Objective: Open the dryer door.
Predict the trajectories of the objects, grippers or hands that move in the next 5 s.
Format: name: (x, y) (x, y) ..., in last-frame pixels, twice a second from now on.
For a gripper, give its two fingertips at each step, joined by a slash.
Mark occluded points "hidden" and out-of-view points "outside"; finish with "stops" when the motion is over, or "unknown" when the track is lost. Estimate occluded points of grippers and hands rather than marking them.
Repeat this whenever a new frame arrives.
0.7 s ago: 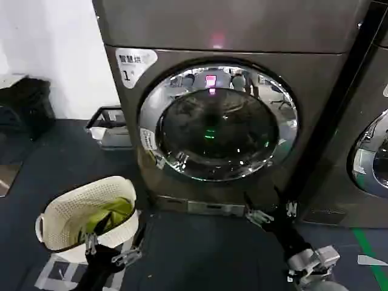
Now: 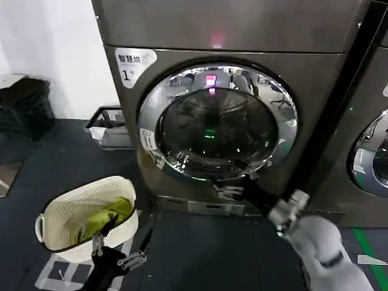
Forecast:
round chrome-rimmed dryer door: (218, 122) (218, 122) (218, 122) (217, 125) (216, 135) (217, 148) (220, 159) (224, 167) (237, 184) (303, 200) (347, 195)
left gripper: (118, 215)/(152, 227) (120, 216)/(153, 228) (121, 216)/(154, 229) (117, 213)/(149, 223) (98, 196)/(129, 202) (92, 170)/(119, 178) (117, 157)/(136, 169) (155, 153)/(166, 171) (200, 170)/(205, 199) (253, 189)/(264, 223) (307, 188)/(327, 223)
right gripper: (210, 178)/(235, 161) (180, 170)/(203, 152) (150, 163)/(172, 142) (136, 169)/(155, 144) (142, 197)/(154, 163) (154, 230)/(162, 184) (176, 249)/(181, 197) (216, 246)/(213, 201) (290, 216)/(298, 179) outside outside

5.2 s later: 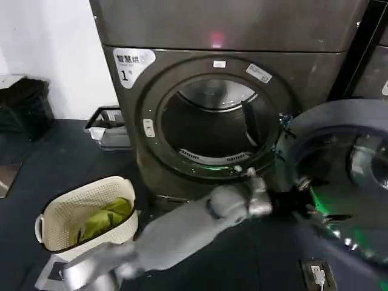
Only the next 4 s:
round chrome-rimmed dryer door: (359, 188) (363, 179) stops
left gripper: (329, 182)/(353, 216) (343, 179)/(365, 213) (346, 171)/(371, 202) (299, 161)/(322, 190) (230, 170)/(247, 198) (158, 184)/(169, 212) (86, 197)/(92, 226) (75, 197)/(80, 225) (69, 196)/(73, 224)

